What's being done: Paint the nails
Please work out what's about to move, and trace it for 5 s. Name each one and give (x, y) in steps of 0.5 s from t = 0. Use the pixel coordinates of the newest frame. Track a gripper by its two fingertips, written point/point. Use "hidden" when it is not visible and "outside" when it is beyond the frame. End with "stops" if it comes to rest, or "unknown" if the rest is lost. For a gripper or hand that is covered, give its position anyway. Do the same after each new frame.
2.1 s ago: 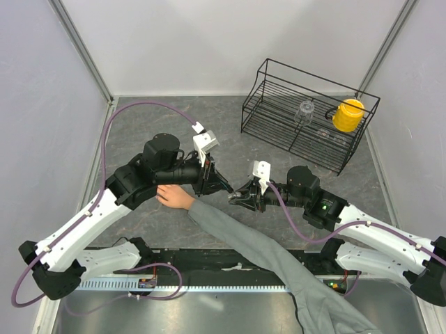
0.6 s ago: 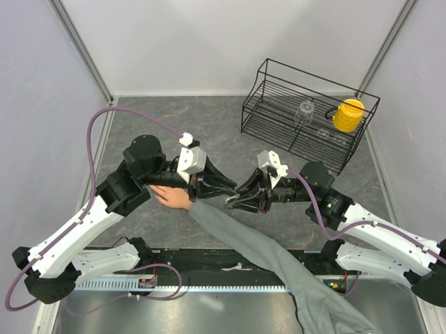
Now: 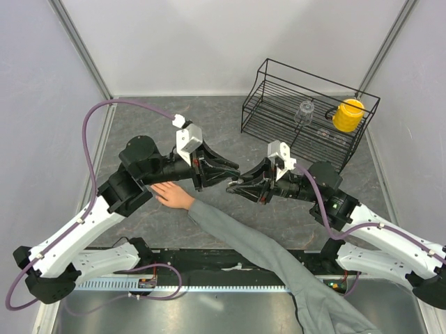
nail polish bottle with black cap: (235, 180) (232, 161) (237, 161) (242, 165) (239, 151) (236, 140) (237, 141) (234, 167) (228, 165) (226, 146) (230, 155)
robot's left gripper: (240, 167)/(240, 169) (242, 147)/(243, 149) (242, 161)/(242, 163) (238, 153)/(239, 168) (214, 142)/(222, 155) (230, 133)/(239, 138) (237, 132)/(242, 135) (238, 169)/(238, 169) (220, 135)/(226, 156) (213, 118)/(223, 124) (229, 126)/(231, 127)
robot's right gripper: (227, 187)/(228, 182) (225, 167)/(227, 163) (226, 179)/(227, 175) (231, 176)/(232, 171) (230, 156)/(232, 152) (231, 149)/(234, 146) (231, 149)/(234, 146) (225, 183)/(225, 178) (223, 172)/(223, 167) (224, 146)/(227, 142) (227, 142)/(230, 139)

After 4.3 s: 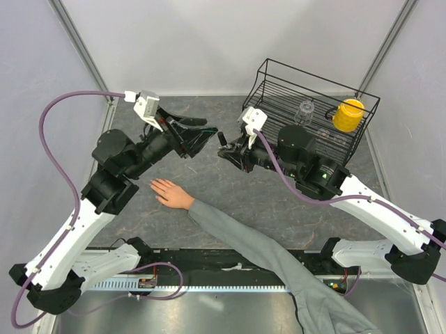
nail polish bottle with black cap: (224, 143) (228, 152) (233, 162) (226, 168) (226, 149) (232, 148) (232, 153) (231, 152) (233, 144) (238, 179) (233, 165)
robot's left gripper: (207, 120)/(216, 126) (221, 122)/(230, 126) (239, 139)/(239, 140) (219, 134)/(217, 150) (208, 132)/(216, 145) (231, 137)/(234, 139) (239, 183)/(238, 184) (210, 127)/(222, 145) (225, 129)/(234, 137) (243, 166)/(243, 166) (224, 137)/(227, 161)
robot's right gripper: (220, 151)/(223, 147) (226, 143)/(229, 139) (230, 154)/(233, 150) (222, 180)/(223, 176) (222, 157)/(224, 153) (224, 154)/(227, 150) (227, 197)/(226, 192) (226, 163)/(227, 158) (227, 150)/(230, 146) (231, 179)/(231, 173) (226, 179)/(226, 174)

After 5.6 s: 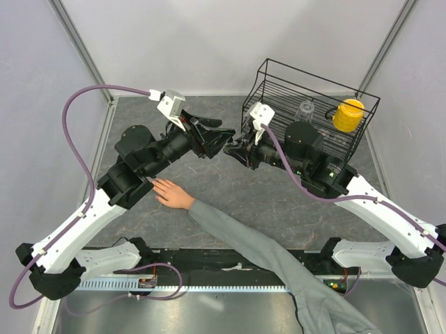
nail polish bottle with black cap: (233, 141) (237, 136) (236, 147) (235, 158) (234, 166) (237, 179) (238, 180) (238, 147) (241, 143) (240, 150) (232, 159)
robot's left gripper: (222, 121)/(234, 129) (230, 128)/(238, 134) (241, 157)/(241, 157) (225, 142)/(223, 162) (226, 125)/(234, 137) (244, 141)/(244, 141) (246, 170)/(245, 173) (219, 121)/(229, 138) (231, 125)/(243, 133) (247, 145)/(247, 145) (225, 127)/(222, 142)
robot's right gripper: (226, 148)/(229, 144) (231, 145)/(234, 141) (232, 170)/(232, 165) (230, 180)/(230, 175) (228, 159)/(230, 155) (230, 159)/(232, 155) (231, 192)/(230, 186) (232, 154)/(234, 149) (235, 148)/(238, 144) (235, 161)/(236, 156) (228, 172)/(228, 168)

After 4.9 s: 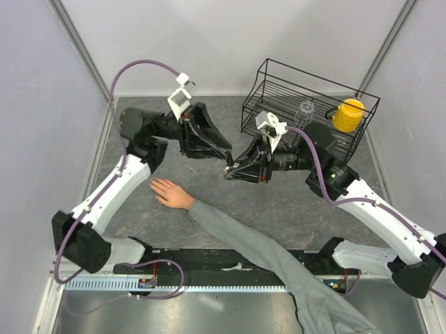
nail polish bottle with black cap: (231, 164) (237, 145) (241, 140) (244, 136) (249, 143) (246, 181) (242, 159) (244, 151) (246, 155) (247, 166) (245, 168)
robot's left gripper: (230, 147)/(226, 155) (205, 121)/(213, 133) (228, 129)/(239, 133) (222, 122)/(235, 128) (250, 136)/(250, 136) (249, 173)/(244, 182) (219, 131)/(224, 146) (236, 138)/(245, 148) (249, 140)/(249, 140) (251, 180)/(251, 180) (238, 141)/(241, 155)
robot's right gripper: (225, 175)/(225, 170) (232, 155)/(233, 151) (236, 148)/(238, 144) (239, 145)/(241, 141) (239, 149)/(241, 145) (238, 194)/(237, 189) (236, 166)/(237, 161) (240, 158)/(242, 154) (240, 157)/(242, 153) (239, 199)/(237, 194) (237, 174)/(238, 168)

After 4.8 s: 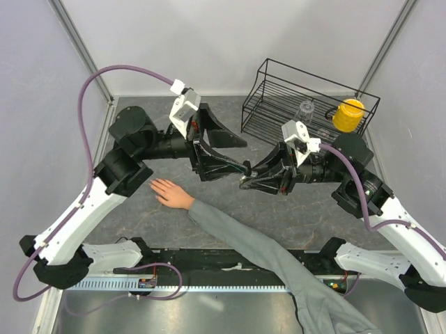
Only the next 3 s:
nail polish bottle with black cap: (247, 173) (242, 161) (240, 149) (238, 141) hidden hidden hidden
robot's left gripper: (247, 145)/(247, 167) (237, 142)/(242, 151) (245, 148)/(245, 148) (234, 130)/(234, 130) (218, 139)/(218, 139) (216, 145)/(216, 145) (206, 149)/(223, 145)
robot's right gripper: (240, 182)/(240, 176) (238, 169)/(239, 165) (236, 169)/(242, 154) (264, 182)/(287, 173) (278, 184)/(300, 179) stops

